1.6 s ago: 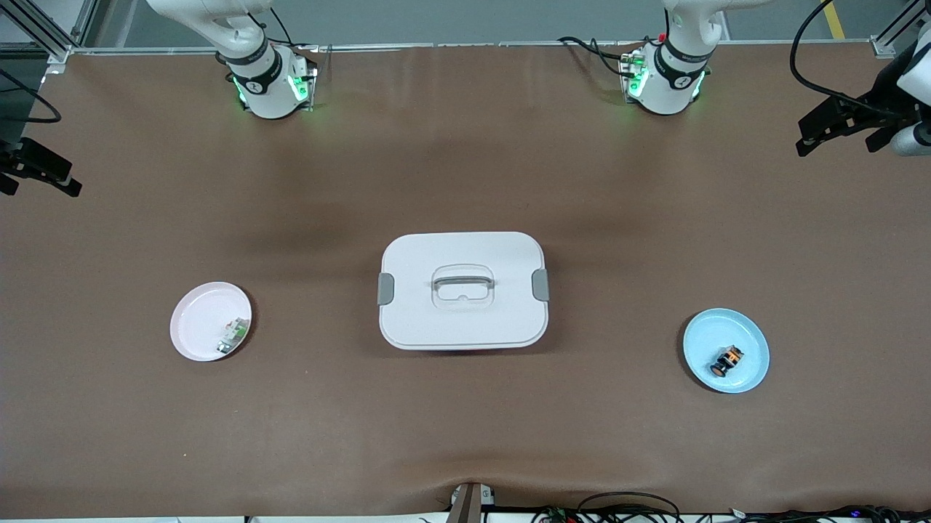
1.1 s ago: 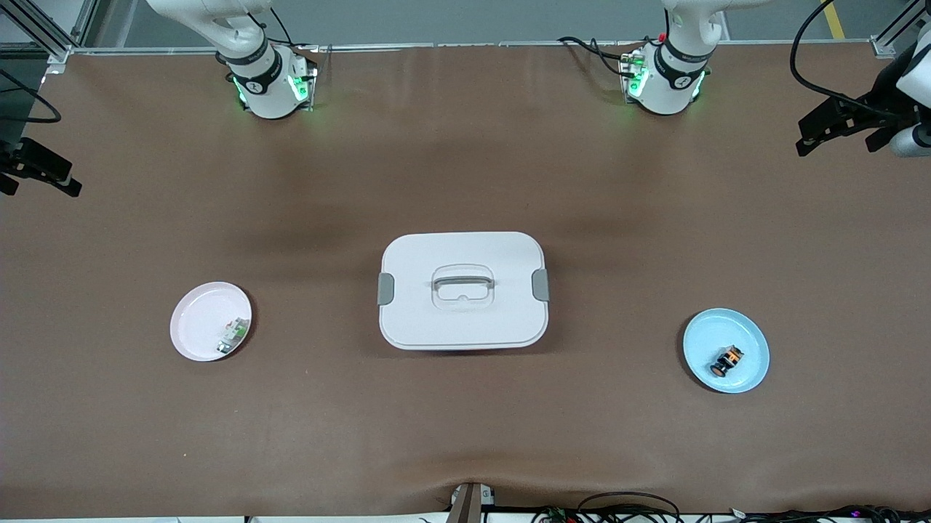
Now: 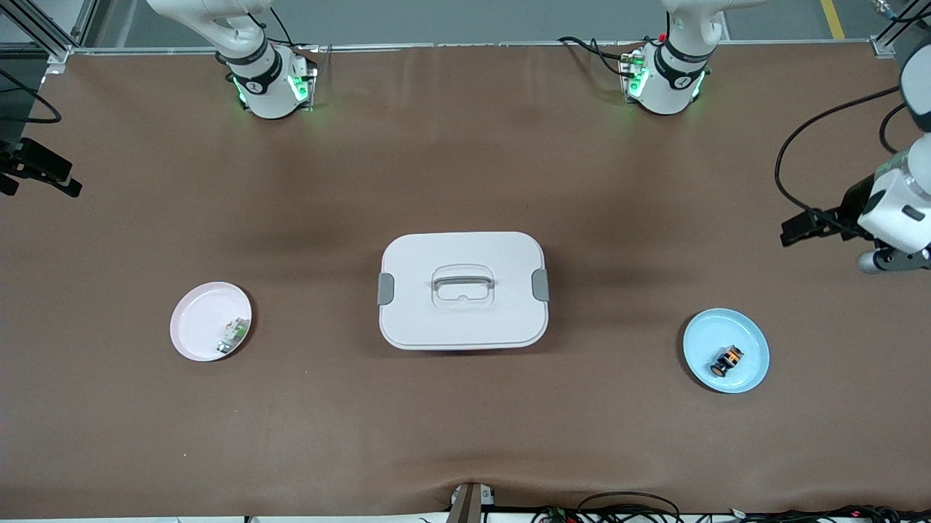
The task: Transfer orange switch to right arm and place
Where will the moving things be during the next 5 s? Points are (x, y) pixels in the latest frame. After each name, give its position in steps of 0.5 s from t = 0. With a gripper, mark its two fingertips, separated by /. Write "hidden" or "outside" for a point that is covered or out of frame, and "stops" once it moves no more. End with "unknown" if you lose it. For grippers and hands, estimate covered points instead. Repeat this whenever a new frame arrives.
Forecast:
orange and black switch: (727, 360) (727, 360) (727, 360) (727, 360) (727, 360) (727, 360) (727, 360) (727, 360) (727, 361) (718, 358) (694, 343)
robot's left gripper: (785, 240)/(840, 234) (769, 284)/(816, 275) (745, 321)/(779, 299) (735, 340)/(766, 317) (730, 363)/(758, 339) (724, 376)/(751, 352) (719, 375)/(745, 351) (717, 376)/(741, 351) (716, 376)/(739, 352) (719, 375)/(737, 356) (708, 366)/(726, 344)

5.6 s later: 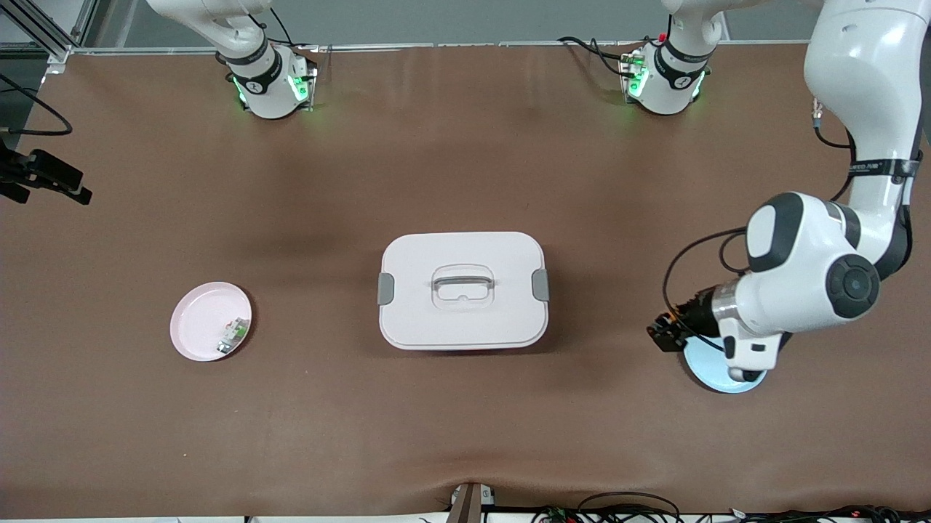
orange and black switch: (666, 325) (604, 300) (542, 274) (480, 248) (446, 240) (419, 231) (402, 224) (392, 217) (389, 214) stops
robot's left gripper: (653, 336)/(674, 312) (583, 305)/(603, 278) (523, 279)/(541, 250) (468, 269)/(484, 240) (435, 264)/(446, 231) (415, 257)/(421, 221) (401, 253)/(403, 216) (390, 243)/(391, 206) stops
robot's right gripper: (30, 198)/(88, 199) (59, 215)/(116, 214) (110, 231)/(167, 225) (186, 236)/(234, 229) (255, 237)/(295, 234) (301, 226)/(333, 228) (339, 216)/(371, 217) (344, 225)/(375, 218) (357, 225)/(386, 218) (365, 228)/(394, 224) (380, 221)/(404, 218)

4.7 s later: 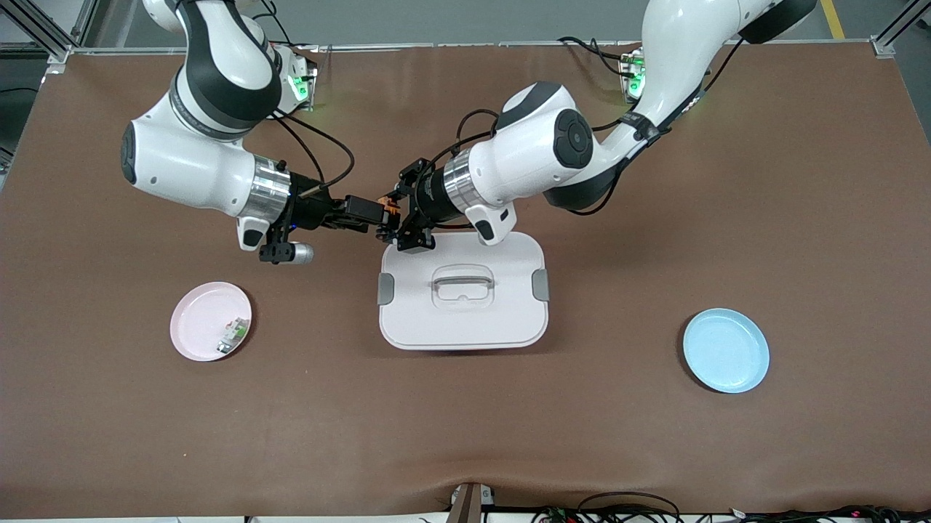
orange and black switch: (387, 212) (387, 212) (387, 212) (377, 214) (342, 224) (274, 248) (206, 272) (167, 307) (163, 327) (185, 327) (193, 326)
robot's left gripper: (386, 239)/(387, 201) (385, 238)/(386, 200) (385, 237)/(386, 200) (388, 245)/(389, 198) (433, 272)/(431, 218) (516, 313)/(515, 259) (594, 317)/(607, 270) (668, 316)/(695, 281) (739, 301)/(782, 274) (778, 262)/(839, 248) (781, 205)/(848, 195)
robot's right gripper: (370, 227)/(399, 223) (388, 217)/(404, 216) (389, 215)/(404, 214) (388, 216)/(402, 215) (334, 215)/(349, 212) (237, 240)/(253, 230) (184, 269)/(201, 255) (149, 315)/(163, 298) (147, 335)/(158, 318) (171, 335)/(179, 318) (182, 331)/(189, 315)

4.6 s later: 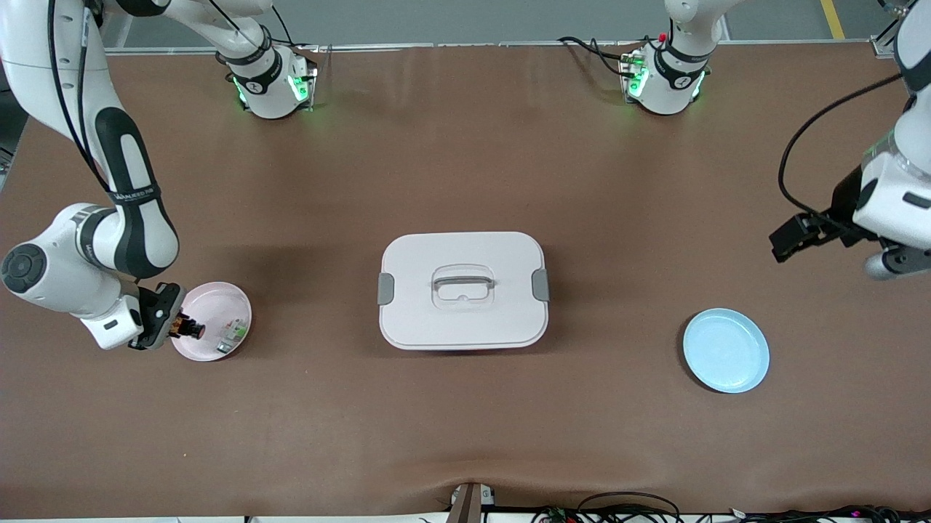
robot's left gripper: (778, 256)/(840, 242) (785, 200)/(852, 192) (795, 172)/(863, 168) (796, 164)/(864, 161) (794, 165)/(861, 161) (792, 168)/(859, 164) stops
robot's right gripper: (173, 335)/(181, 318) (183, 331)/(190, 315) (191, 329)/(198, 313) (182, 339)/(196, 304) (172, 341)/(190, 304) (162, 305)/(195, 282) (139, 282)/(181, 279) (98, 265)/(147, 264) (78, 257)/(128, 256) (64, 218)/(116, 216) (61, 205)/(114, 204)

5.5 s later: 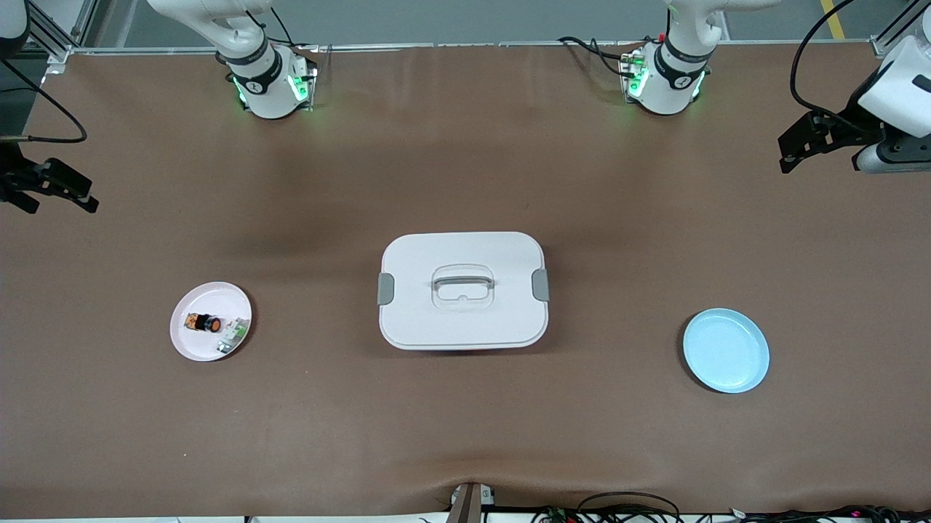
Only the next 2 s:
robot's right gripper: (38, 209)/(94, 208) (24, 218)/(81, 219) (23, 208)/(83, 207) (18, 187)/(79, 185) (10, 177)/(71, 177)

